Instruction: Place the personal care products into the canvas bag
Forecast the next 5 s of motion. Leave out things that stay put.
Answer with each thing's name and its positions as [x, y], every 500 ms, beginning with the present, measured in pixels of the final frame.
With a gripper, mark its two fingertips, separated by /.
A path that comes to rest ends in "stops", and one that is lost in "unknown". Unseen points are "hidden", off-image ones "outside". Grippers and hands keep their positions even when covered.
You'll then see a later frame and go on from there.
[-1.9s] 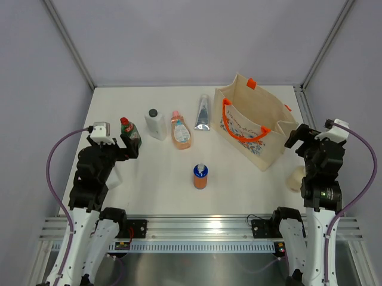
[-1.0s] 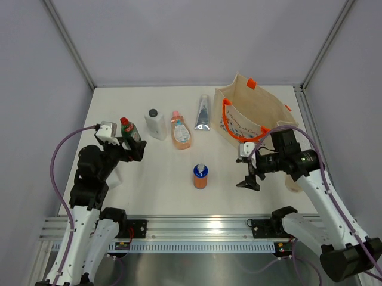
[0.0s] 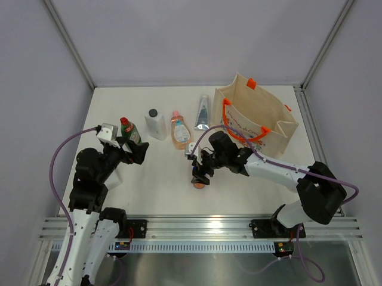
orange bottle with blue cap: [200, 176] [199, 176] [215, 128] [259, 101] [272, 112] hidden hidden hidden hidden hidden hidden
robot's left gripper: [128, 137]/[148, 142] [128, 137]/[148, 143] [128, 137]/[148, 143] [128, 137]/[148, 143] [129, 137]/[148, 144] [129, 137]/[149, 144] [133, 137]/[151, 141] [146, 139]/[166, 136] [152, 125]/[171, 116] [148, 120]/[164, 111] [147, 118]/[156, 113]
robot's right gripper: [192, 182]/[192, 165] [193, 179]/[194, 166] [202, 139]/[207, 126] [263, 80]/[276, 72] [261, 109]/[272, 102] [263, 123]/[271, 115] [258, 130]/[271, 120] [263, 91]/[282, 76] [237, 129]/[249, 116] [235, 133]/[245, 119] [235, 136]/[244, 121]

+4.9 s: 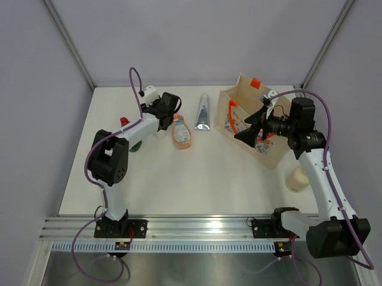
white bottle with dark cap: [157, 124] [169, 124] [181, 154] [186, 155] [188, 159] [228, 116] [259, 92] [260, 109] hidden hidden hidden
robot's left gripper: [147, 117]/[156, 112] [161, 109]/[171, 109] [184, 141]/[186, 149] [189, 140]/[189, 150] [184, 130]/[188, 149] [157, 115]/[173, 135] [143, 134]/[162, 149] [139, 137]/[159, 149] [119, 145]/[140, 138] [118, 142]/[138, 137] [129, 129]/[139, 129]
robot's right gripper: [235, 135]/[244, 121] [220, 150]/[225, 130] [200, 154]/[198, 134] [187, 174]/[183, 158] [188, 172]/[187, 163] [225, 121]/[229, 112] [256, 111]/[263, 104] [260, 127]/[266, 121] [252, 126]/[266, 117] [251, 103]/[266, 86] [237, 146]/[242, 126]

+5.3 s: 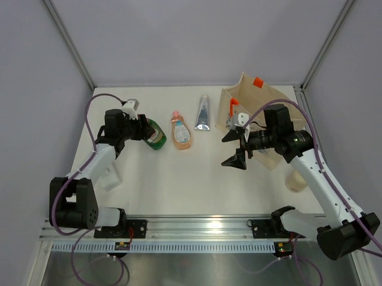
green dish soap bottle: [150, 132] [178, 144] [185, 150] [189, 142] [217, 117] [259, 86] [260, 112] hidden hidden hidden hidden
robot's left gripper: [146, 129]/[154, 130] [187, 146]/[189, 151] [189, 142]/[191, 147] [188, 135]/[191, 144] [167, 123]/[180, 137] [151, 137]/[168, 145] [149, 138]/[167, 140] [167, 134]/[185, 129] [169, 132]/[187, 128] [168, 125]/[185, 122] [174, 125]/[185, 123]
robot's right gripper: [222, 163]/[222, 140] [189, 158]/[195, 142] [189, 171]/[190, 156] [188, 165]/[188, 159] [215, 135]/[218, 128] [258, 109]/[266, 102] [267, 133]/[273, 126] [265, 136]/[277, 124] [264, 104]/[283, 89] [243, 129]/[254, 116] [242, 133]/[253, 116]

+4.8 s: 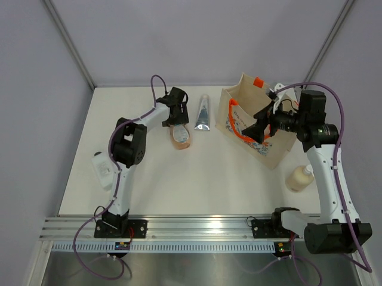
peach bottle with pink cap: [180, 131] [175, 141] [178, 149] [182, 147] [192, 140] [213, 129] [239, 104] [263, 119] [251, 140] stops
robot's left gripper: [170, 125]/[184, 123] [172, 133]/[183, 130] [176, 142]/[183, 136] [181, 138]/[187, 131] [187, 131]/[193, 121] [171, 122]/[183, 116] [132, 136]/[150, 130] [114, 150]/[133, 139] [103, 162]/[119, 148] [96, 160]/[112, 148] [92, 162]/[108, 150]
robot's right gripper: [242, 131]/[253, 116] [219, 142]/[225, 128] [181, 152]/[195, 145] [175, 157]/[188, 155] [186, 154]/[195, 149] [211, 143]/[218, 137] [256, 103]/[266, 95] [265, 123]/[273, 117] [262, 119]/[276, 109] [258, 114]/[270, 96] [251, 119]/[260, 106]

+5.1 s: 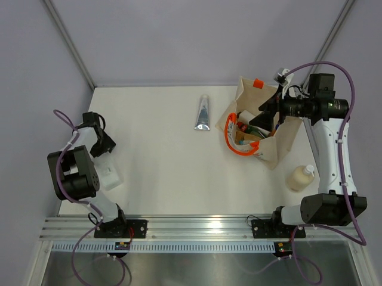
white bottle with dark cap: [106, 172] [115, 167] [145, 156] [184, 142] [195, 136] [201, 132] [209, 125] [238, 108] [265, 105] [266, 116] [264, 119]
robot's left gripper: [93, 164]/[109, 152] [106, 169]/[118, 159] [148, 152]/[159, 144] [185, 137]/[192, 128] [193, 134]/[198, 123] [196, 131]/[202, 119] [184, 123]/[195, 115] [167, 125]/[182, 122] [147, 132]/[165, 131] [164, 129]/[180, 128] [190, 112]/[206, 112]
robot's right gripper: [250, 122]/[258, 108] [246, 133]/[252, 118] [221, 156]/[224, 138] [185, 148]/[200, 140] [187, 144]/[199, 139] [198, 138]/[205, 134] [204, 131]/[210, 127] [237, 111]/[245, 107] [263, 116]/[273, 111] [262, 123]/[272, 118] [260, 102]/[280, 90]

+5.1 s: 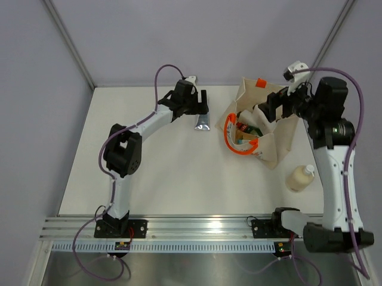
silver tube: [203, 113] [203, 113] [202, 113] [198, 121] [192, 136] [188, 141] [189, 142] [203, 131] [227, 109] [242, 113] [252, 117]
robot's left gripper: [192, 110]/[208, 110] [196, 107]/[212, 108] [195, 116]/[208, 117] [194, 123]/[203, 123] [193, 138]/[200, 138] [185, 146]/[191, 146] [189, 146]/[193, 146] [188, 144]/[198, 145] [180, 134]/[193, 142] [160, 144]/[176, 154] [156, 146]/[173, 156]
robot's right gripper: [259, 105]/[279, 92] [243, 133]/[255, 118] [242, 135]/[254, 118] [241, 140]/[251, 123] [219, 141]/[227, 130] [192, 128]/[207, 129] [183, 129]/[198, 130] [186, 129]/[194, 129] [223, 98]/[230, 97] [254, 87]/[263, 85] [248, 106]/[264, 105]

